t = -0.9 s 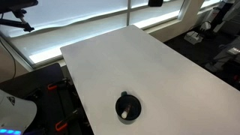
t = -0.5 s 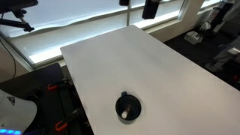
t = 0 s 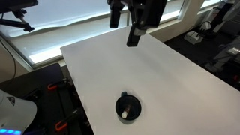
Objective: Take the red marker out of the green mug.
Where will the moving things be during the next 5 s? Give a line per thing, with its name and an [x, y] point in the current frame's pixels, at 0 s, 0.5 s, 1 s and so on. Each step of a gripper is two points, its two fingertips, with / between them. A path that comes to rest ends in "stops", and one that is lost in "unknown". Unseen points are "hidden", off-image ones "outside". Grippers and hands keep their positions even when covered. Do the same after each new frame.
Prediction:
red marker: [127, 110] [127, 110] [127, 110] [127, 110] [127, 110] [127, 110] [127, 110] [126, 111] [125, 113] [129, 106] [128, 86]
dark green mug: [128, 108] [128, 108] [128, 108] [128, 108] [128, 108] [128, 108] [128, 108] [128, 110] [127, 113] [132, 109] [138, 102]
gripper: [131, 45]/[114, 28] [125, 75]/[110, 57] [137, 87]/[117, 70] [136, 89]/[117, 73] [141, 100]/[122, 86] [139, 109]/[124, 97] [133, 112]/[125, 104] [130, 118]/[121, 109] [125, 120]/[122, 116] [129, 113]/[125, 109] [125, 90]/[121, 87]

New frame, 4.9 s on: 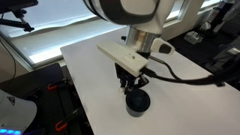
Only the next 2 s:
red marker: [129, 88] [118, 73] [115, 75] [112, 79] [111, 81]
gripper: [127, 93]/[123, 90] [116, 76]/[113, 73] [111, 73]/[108, 71] [109, 77]/[108, 74] [107, 89]/[104, 85]

